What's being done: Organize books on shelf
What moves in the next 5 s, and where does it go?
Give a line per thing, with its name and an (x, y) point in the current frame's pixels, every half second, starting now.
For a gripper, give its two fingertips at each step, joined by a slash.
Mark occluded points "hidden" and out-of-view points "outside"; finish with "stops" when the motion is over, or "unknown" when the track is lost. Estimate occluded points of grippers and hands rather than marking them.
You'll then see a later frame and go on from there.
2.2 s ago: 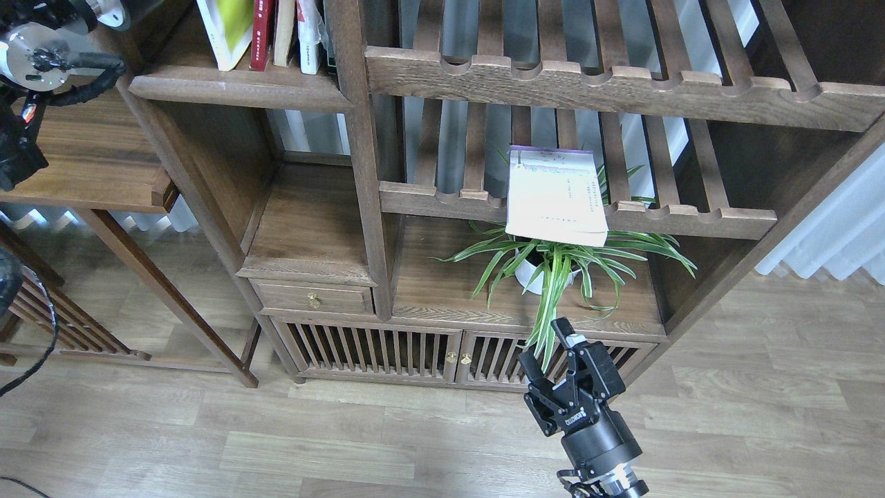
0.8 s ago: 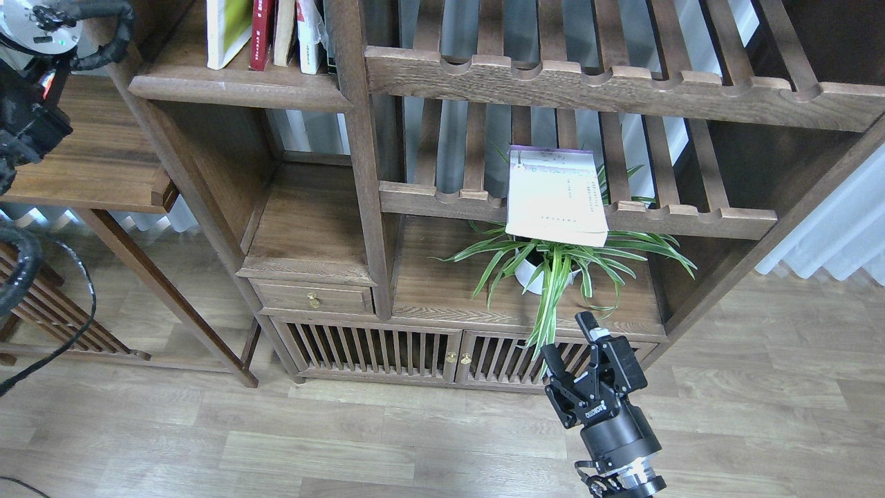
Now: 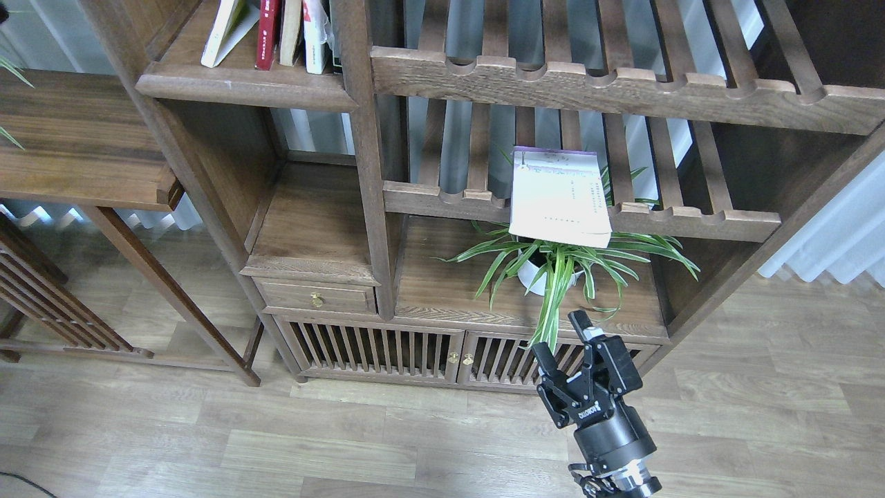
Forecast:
white and lilac book: (556, 195) (556, 195) (556, 195) (556, 195) (554, 194) (533, 212) (461, 304) (401, 350) (368, 380) (366, 407) (365, 435)
robot's left gripper: outside (119, 122)/(172, 186) (108, 206)/(154, 262) (97, 202)/(145, 257) (73, 198)/(123, 254) (57, 189)/(110, 244) (100, 261)/(145, 312) (220, 341)/(259, 385) (298, 358)/(335, 402) (358, 392)/(370, 408) (358, 433)/(358, 433)
robot's right gripper: (577, 317)/(524, 331) (568, 289)/(515, 306) (553, 249)/(499, 263) (556, 220)/(504, 233) (570, 204)/(550, 206) (553, 205)/(551, 205) (493, 321)/(491, 322) (420, 363)/(418, 365) (396, 388)/(394, 390) (380, 413)/(379, 415) (382, 420)/(367, 434)

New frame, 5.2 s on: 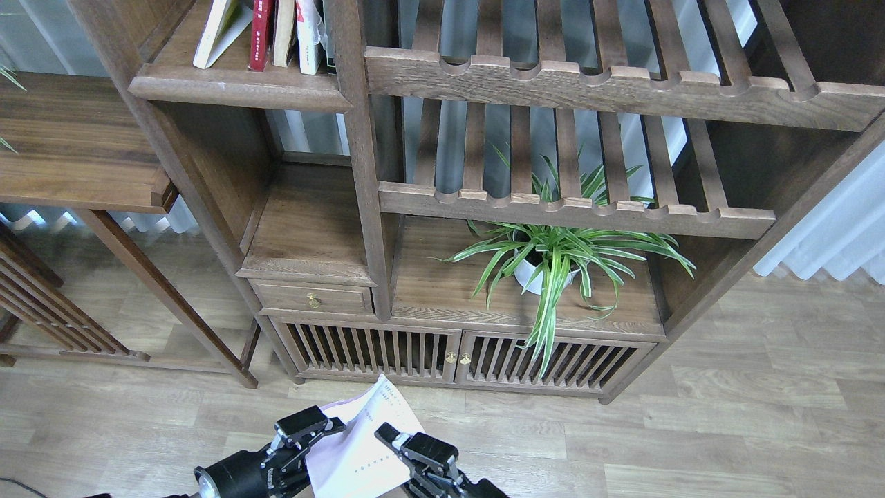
white and lilac book: (365, 445) (234, 378) (80, 206) (55, 49) (117, 28) (180, 8) hidden hidden hidden hidden (182, 18)
robot's left gripper: (345, 430)/(345, 430) (251, 380)/(251, 380) outside outside outside outside outside outside outside outside outside
robot's right gripper: (412, 407)/(365, 455) (449, 395)/(405, 437) (459, 377)/(415, 416) (458, 375)/(413, 413) (461, 371)/(416, 409) (460, 371)/(416, 408) (464, 369)/(418, 406) (467, 371)/(421, 407) (478, 363)/(431, 396) stops

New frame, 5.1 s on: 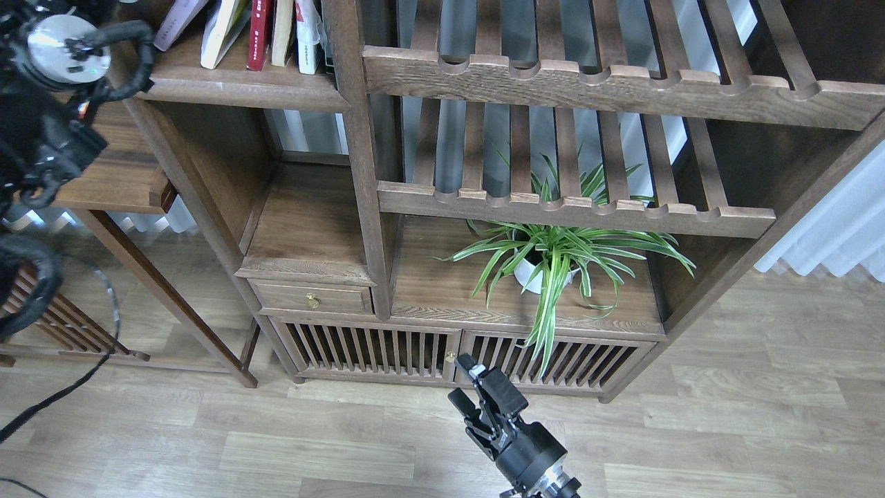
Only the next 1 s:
robot's left gripper: outside outside (245, 82)/(292, 149)
robot's right gripper: (477, 359)/(429, 393) (507, 305)/(455, 332) (523, 287)/(469, 312)

